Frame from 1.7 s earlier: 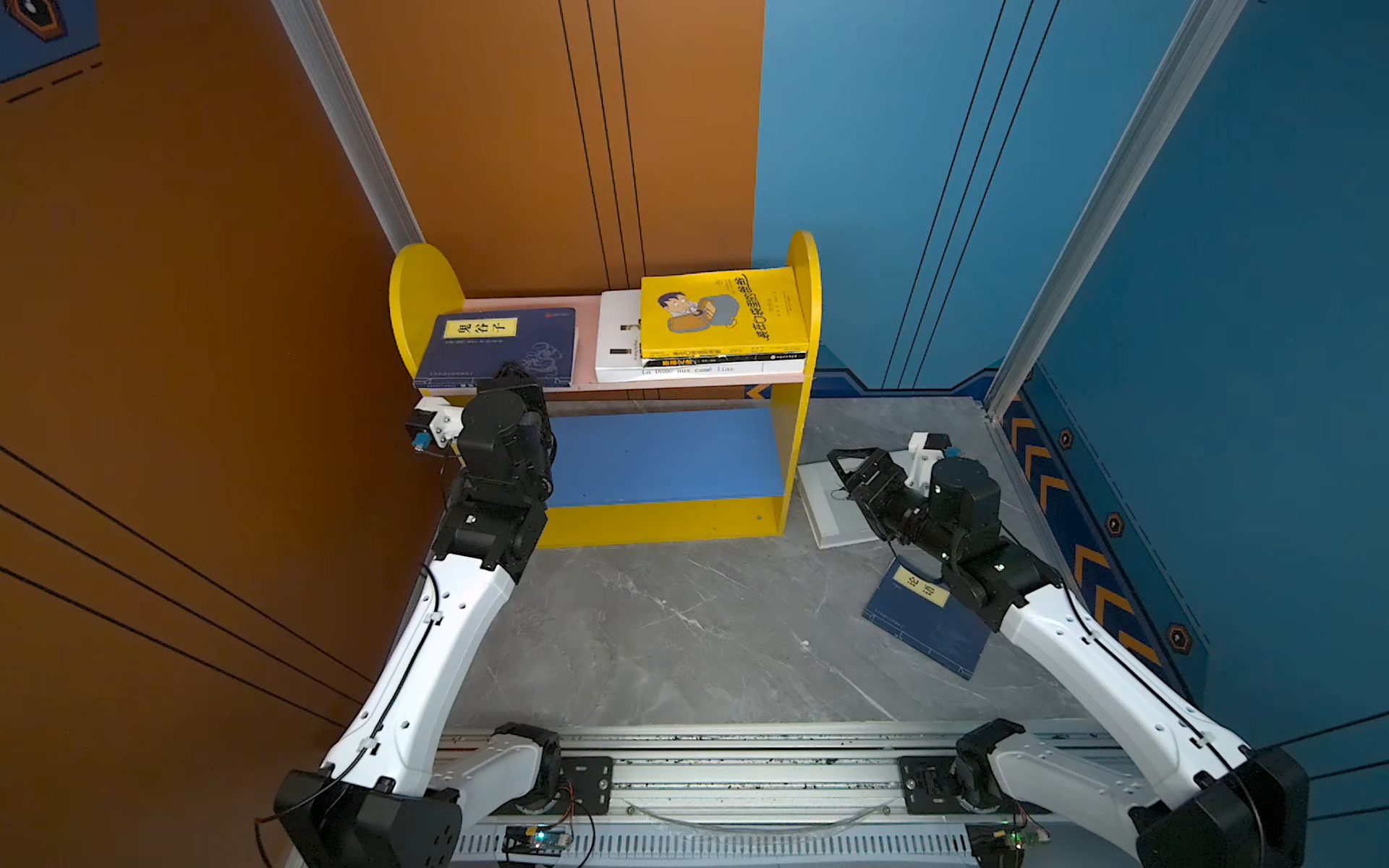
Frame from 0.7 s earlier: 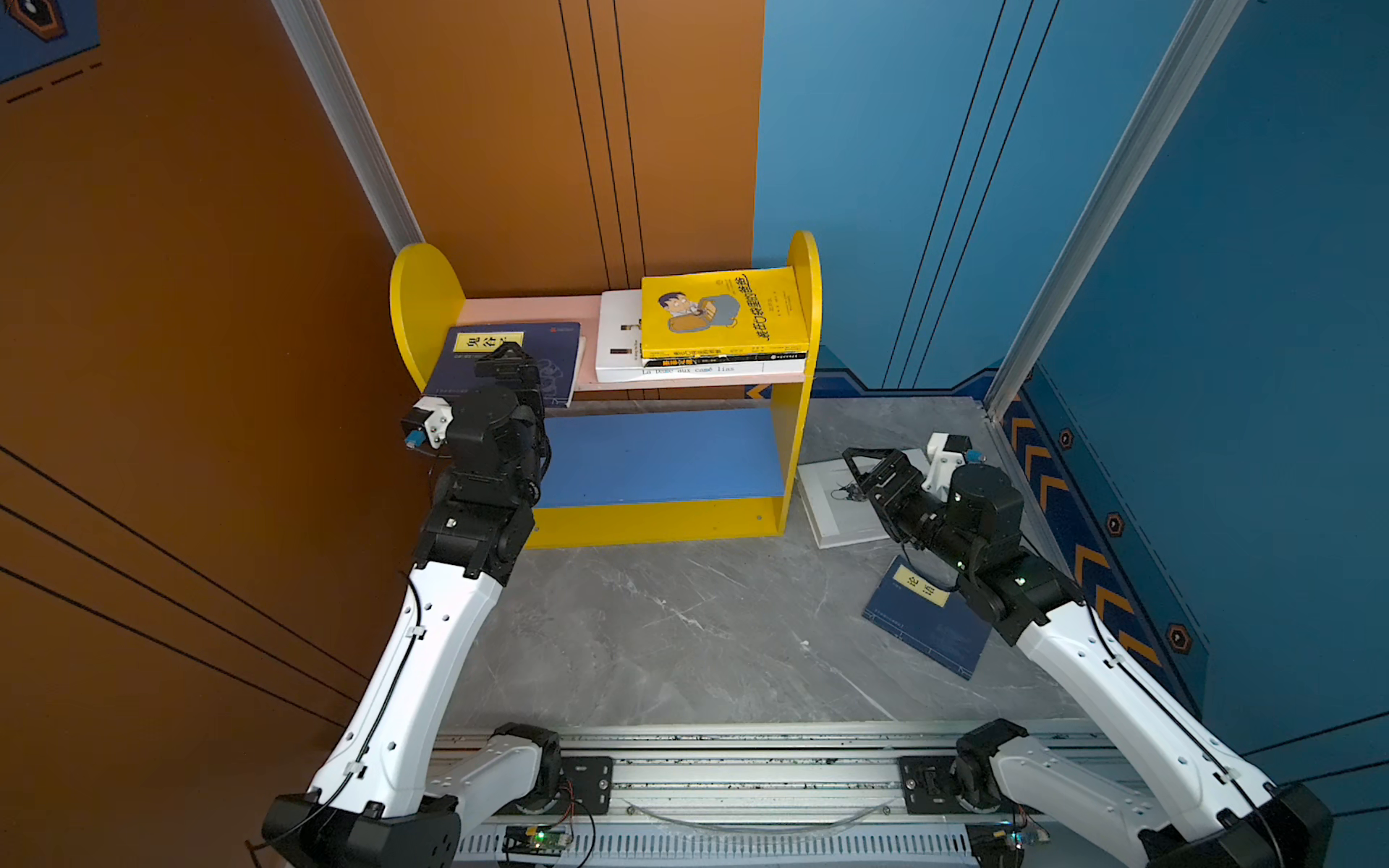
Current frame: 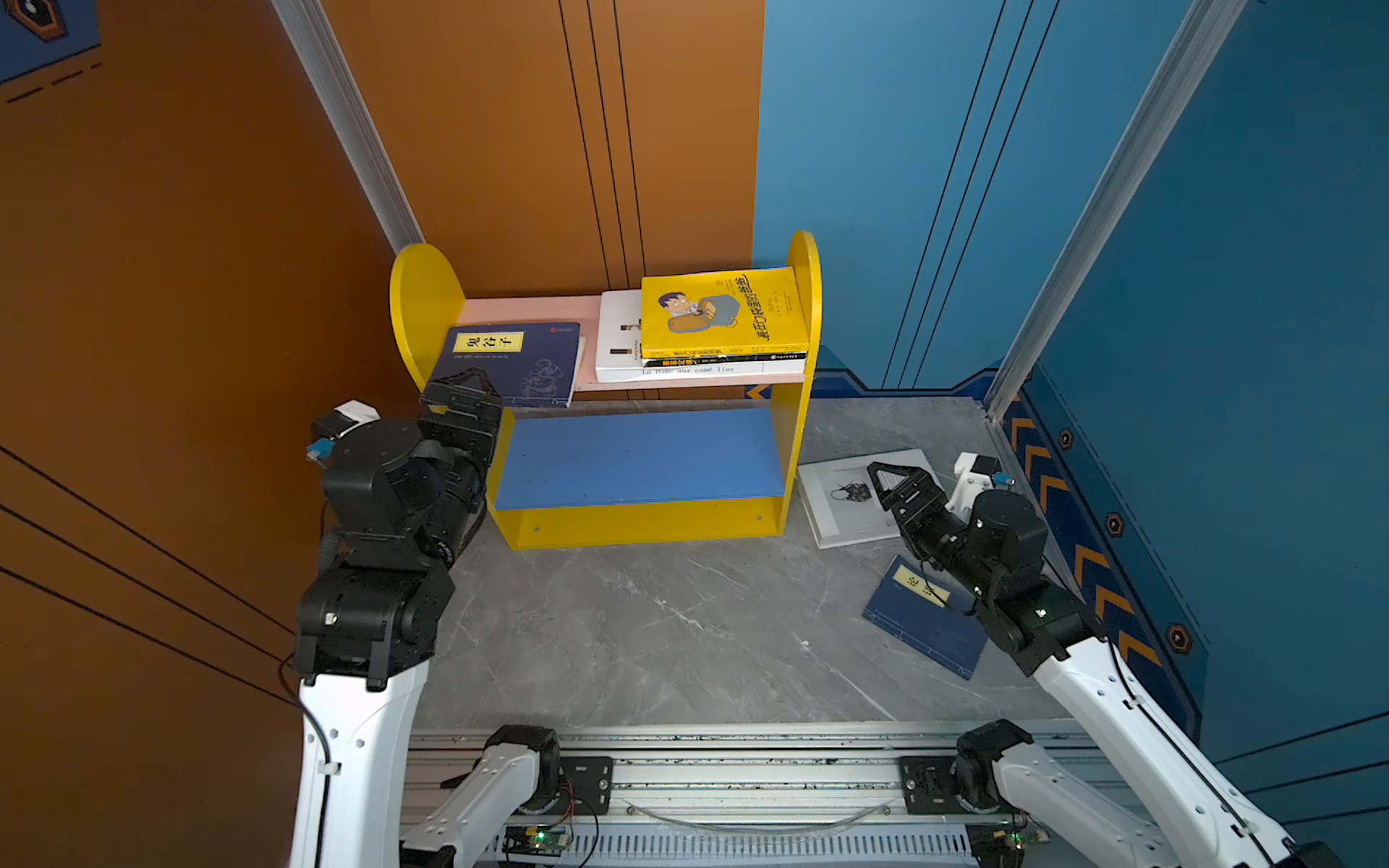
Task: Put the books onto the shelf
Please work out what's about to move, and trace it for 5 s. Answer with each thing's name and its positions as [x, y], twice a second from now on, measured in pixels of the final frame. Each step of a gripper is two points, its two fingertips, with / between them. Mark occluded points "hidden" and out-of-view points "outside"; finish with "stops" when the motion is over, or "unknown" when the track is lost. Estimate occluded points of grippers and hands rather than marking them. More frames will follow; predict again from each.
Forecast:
robot's left gripper: [471, 436]/[482, 371] [472, 441]/[527, 407] [465, 448]/[514, 420] [472, 439]/[519, 413] [467, 428]/[514, 400] [462, 418]/[507, 389] [454, 411]/[497, 380] [464, 427]/[507, 396] [466, 424]/[506, 393] [462, 419]/[502, 388] [460, 411]/[502, 376]
robot's right gripper: [872, 466]/[893, 503] [891, 467]/[912, 506] [921, 473]/[939, 514] [934, 481]/[953, 524] [937, 484]/[956, 527] stops

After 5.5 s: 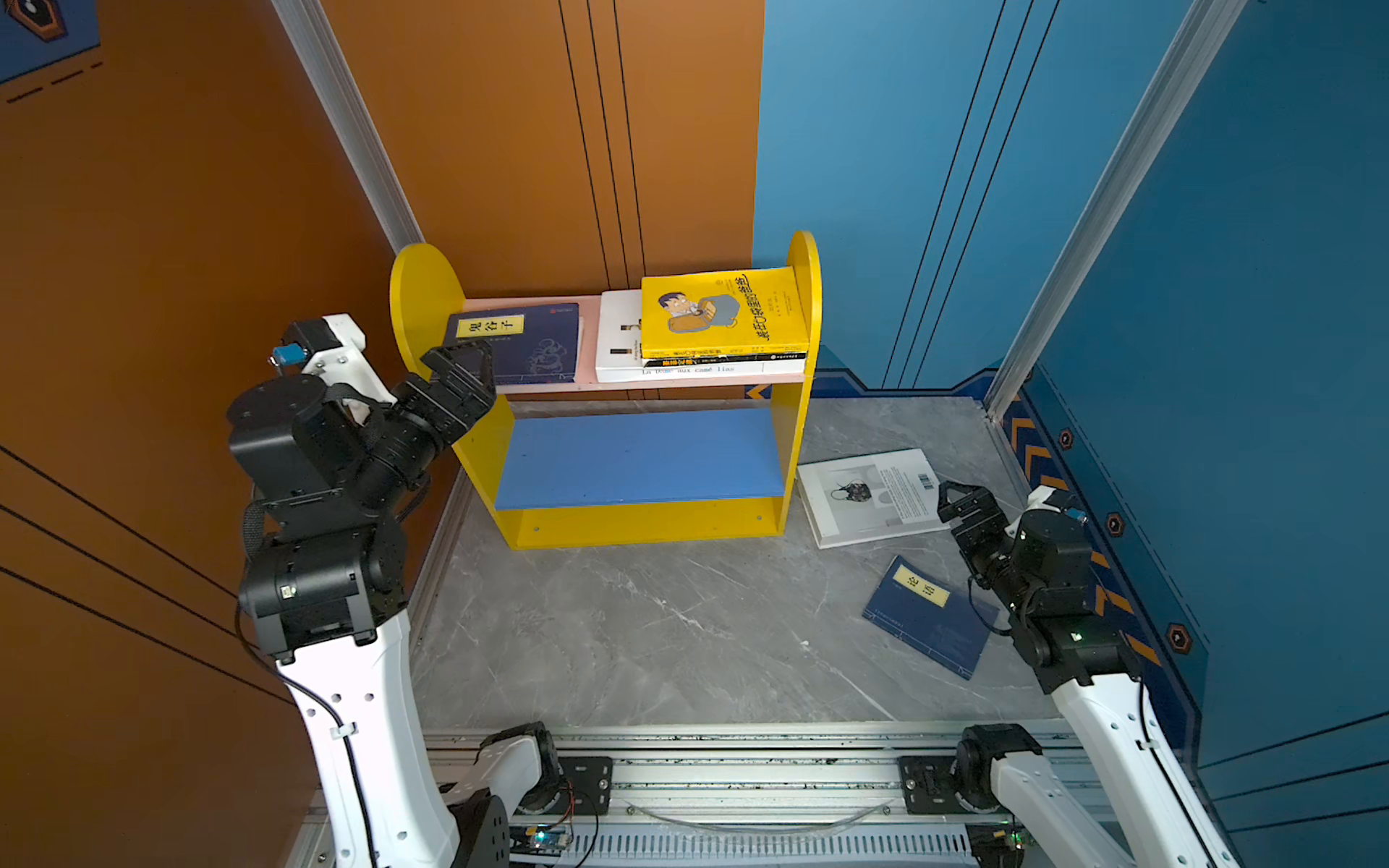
blue book with yellow label: [931, 616] [931, 616] [931, 616] [927, 614] [884, 613] [833, 617] [784, 629] [770, 632] [772, 629] [770, 628] [757, 614]
robot's left gripper: [446, 385]/[488, 344] [602, 497]/[654, 479] [770, 561]/[828, 581] [829, 572]/[883, 592] [772, 586]/[826, 592] [753, 600]/[806, 598] [705, 582]/[755, 566] [703, 632]/[749, 603] [735, 658]/[765, 620] [736, 656]/[759, 618] [733, 640]/[759, 620]
robot's right gripper: [944, 485]/[969, 530] [962, 464]/[992, 511] [994, 539]/[1023, 594] [960, 572]/[992, 623] [908, 552]/[943, 589] [848, 566]/[885, 599] [796, 616]/[841, 633] [814, 590]/[864, 595] [794, 585]/[833, 587] [770, 598]/[793, 595] [758, 590]/[775, 587]

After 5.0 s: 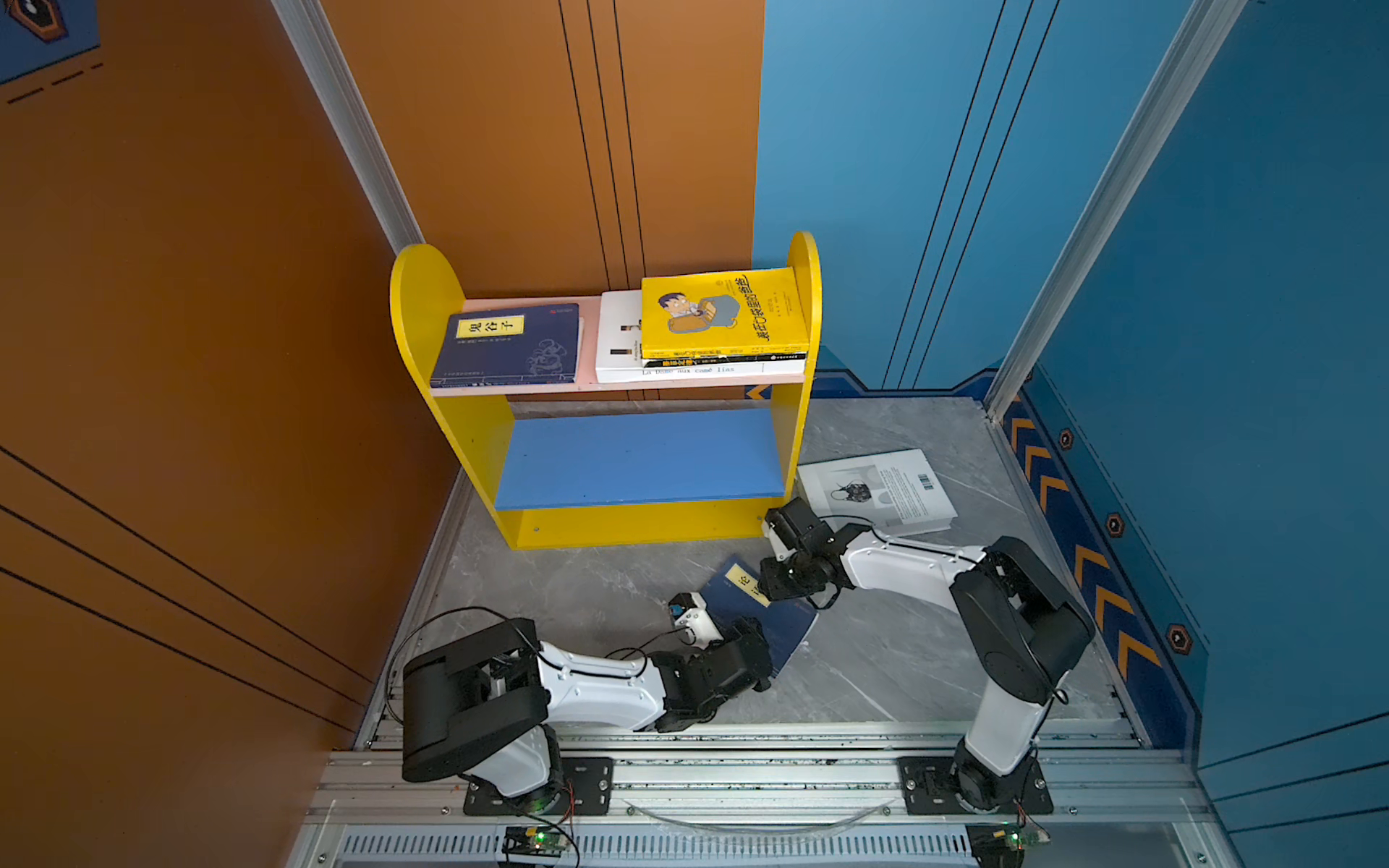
blue book with yellow label: [757, 614] [755, 605] [729, 621] [727, 625] [725, 627] [716, 629] [705, 618] [700, 627] [692, 631] [660, 615] [623, 544]
robot's left gripper: [733, 641]/[759, 620] [739, 621]/[763, 608] [763, 597]/[779, 582] [705, 624]/[725, 595] [663, 659]/[686, 628] [679, 661]/[701, 629] [695, 639]/[718, 614] [697, 632]/[712, 614] [692, 642]/[696, 637] [669, 616]/[672, 612] [618, 574]/[621, 572]
robot's right gripper: [758, 590]/[775, 587] [757, 583]/[774, 580] [740, 599]/[756, 597] [742, 598]/[757, 596] [738, 602]/[752, 599] [727, 604]/[740, 601] [711, 595]/[722, 592] [698, 612]/[708, 609] [699, 612]/[710, 610] [716, 543]/[739, 538] [757, 509]/[782, 493]

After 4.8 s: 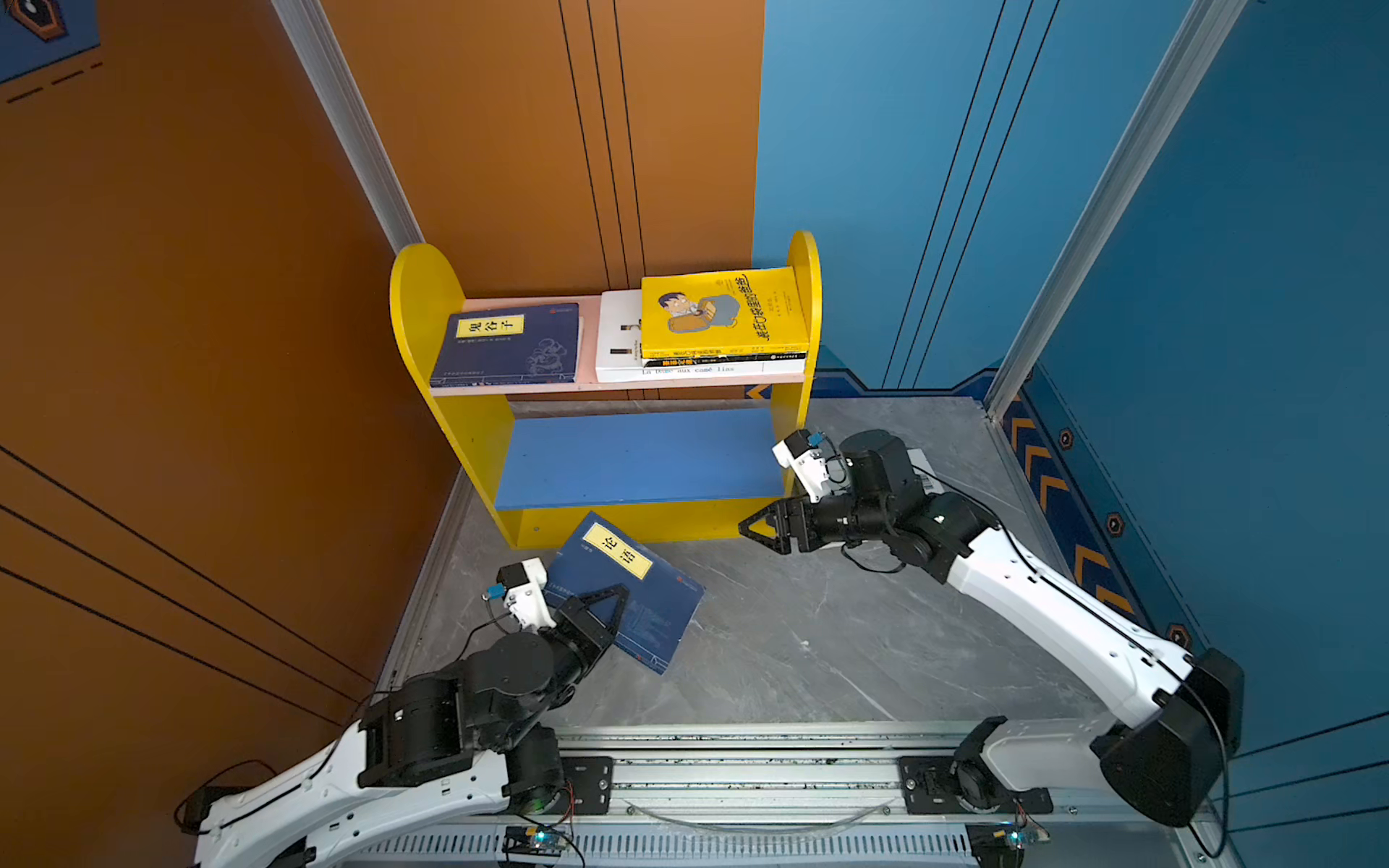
blue book with yellow label: [621, 590] [626, 475] [599, 365] [560, 300] [578, 295] [592, 296] [601, 297] [611, 296] [621, 295] [588, 290] [544, 286]
robot's left gripper: [625, 593]/[628, 589] [637, 512]/[641, 511] [630, 365]/[635, 364] [559, 310]/[562, 306] [585, 305]/[587, 300] [596, 307]/[597, 303] [597, 318]/[605, 300] [559, 370]/[569, 340] [604, 367]/[613, 341] [604, 341]/[606, 337] [540, 335]/[541, 330]
robot's right gripper: [740, 529]/[766, 520] [778, 436]/[801, 414] [743, 363]/[755, 368] [704, 362]/[706, 370] [664, 355]/[664, 367] [650, 348]/[648, 357] [660, 345]/[659, 349] [678, 335]/[678, 339] [675, 338]/[675, 342] [662, 335]/[662, 343] [687, 319]/[702, 334]

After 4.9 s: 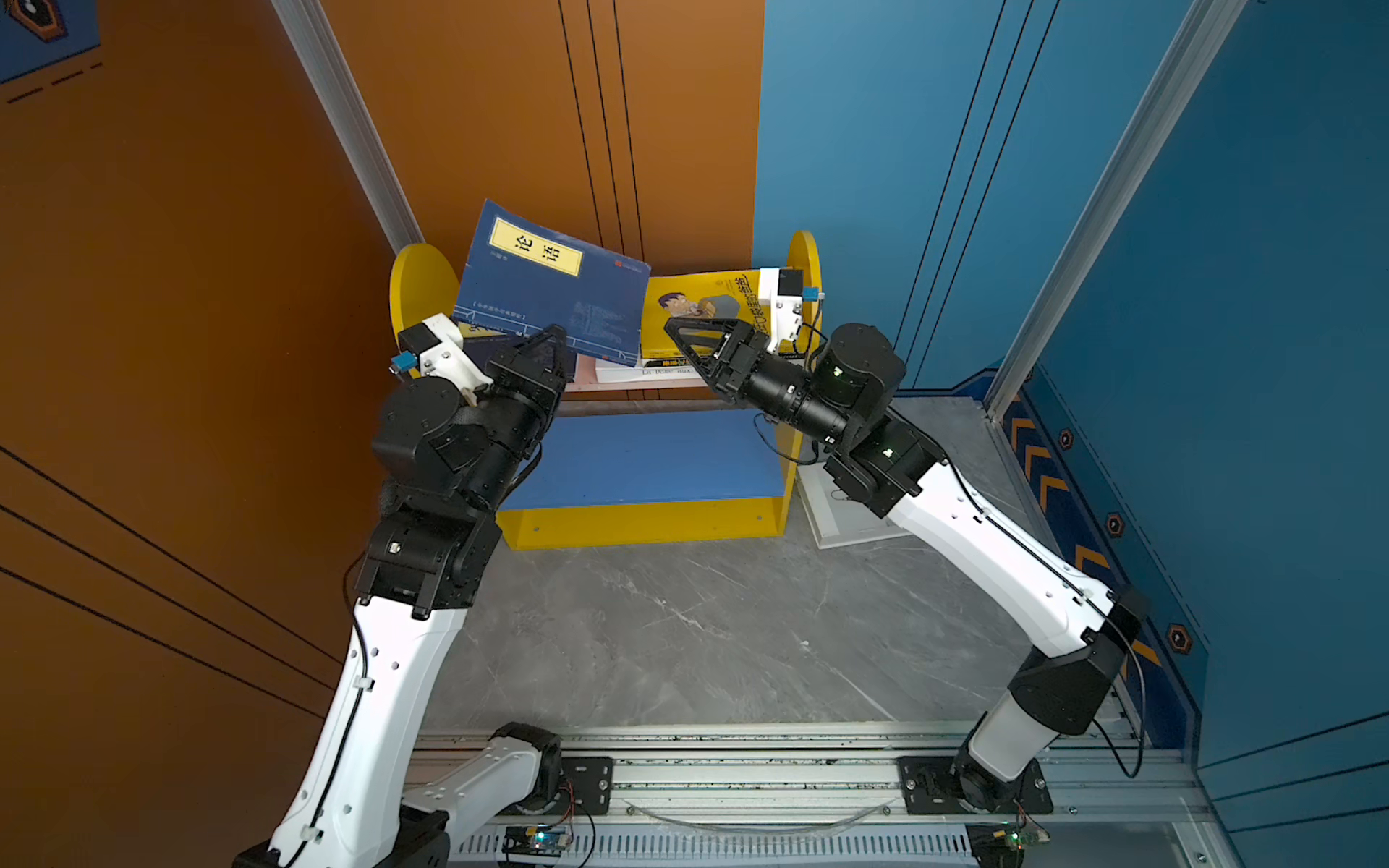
blue book with yellow label: [553, 284] [506, 295] [506, 318] [501, 330] [502, 338] [501, 347] stops
robot's left gripper: [557, 334]/[558, 329] [500, 332]/[499, 326] [519, 353]/[518, 347] [510, 362]/[509, 357] [507, 364]/[506, 355] [497, 377]/[488, 334] [496, 393]/[488, 346] [493, 399]/[487, 354] [490, 389]/[486, 344] [485, 390]/[481, 344] [486, 403]/[484, 355]
robot's right gripper: [670, 322]/[681, 338] [746, 301]/[766, 309] [741, 316]/[764, 323] [742, 319]/[764, 326] [746, 323]/[767, 329] [764, 332]/[786, 339] [785, 333]/[807, 342] [788, 336]/[811, 347] [803, 330]/[825, 342] stops

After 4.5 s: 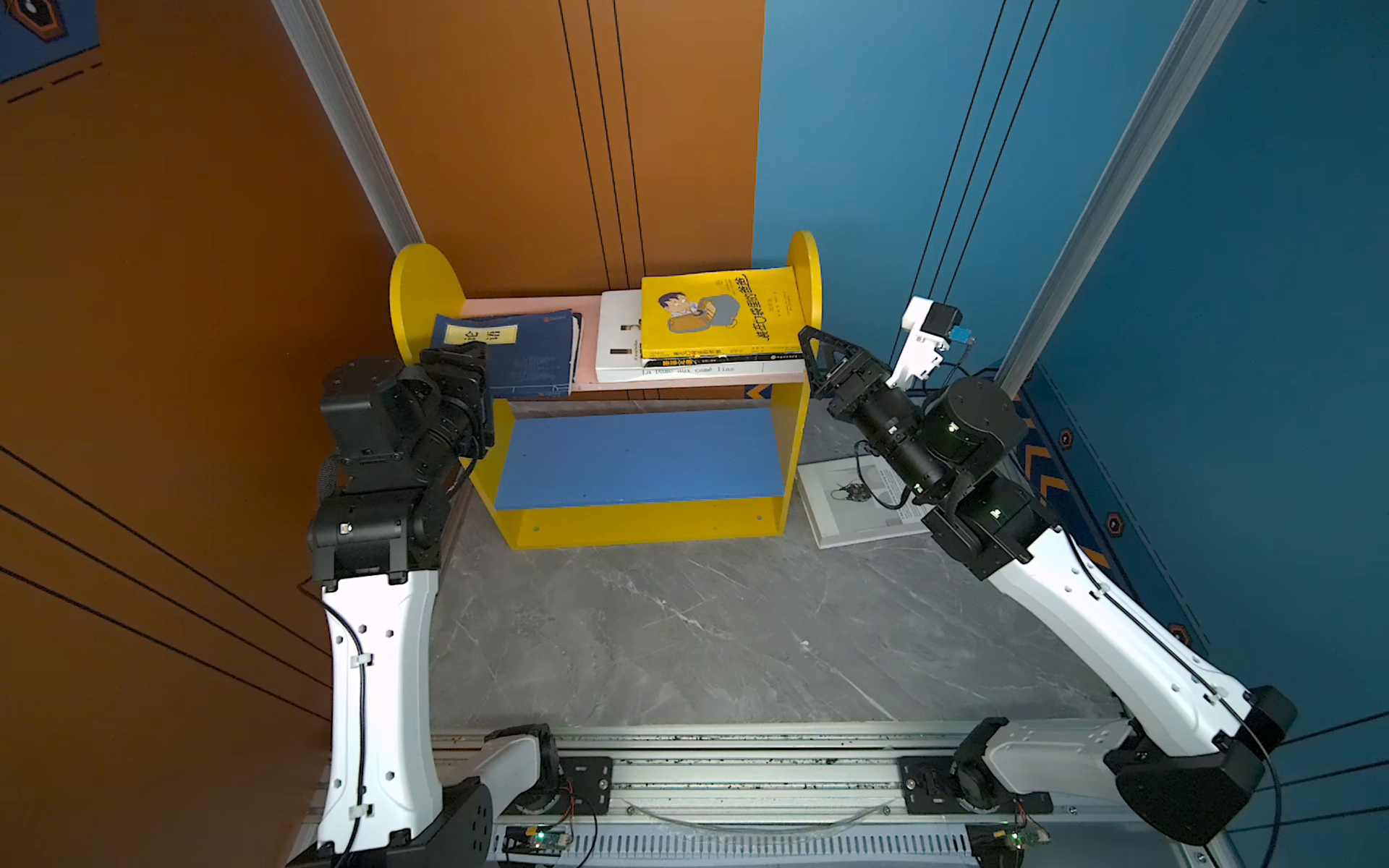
robot's left gripper: [485, 390]/[481, 344] [486, 403]/[484, 355] [485, 409]/[484, 361] [487, 394]/[488, 350] [491, 378]/[493, 338] [494, 375]/[497, 335] [486, 379]/[491, 331] [463, 382]/[471, 329] [479, 406]/[505, 363] [652, 489]/[715, 485] [621, 543]/[685, 533]
robot's right gripper: [804, 330]/[826, 343] [807, 329]/[829, 342] [815, 324]/[836, 339] [823, 320]/[843, 337] [818, 322]/[838, 339] [819, 322]/[838, 339] [817, 325]/[837, 342] [834, 324]/[854, 343] [891, 325]/[922, 353] [941, 389]/[979, 426] [880, 438]/[916, 470]

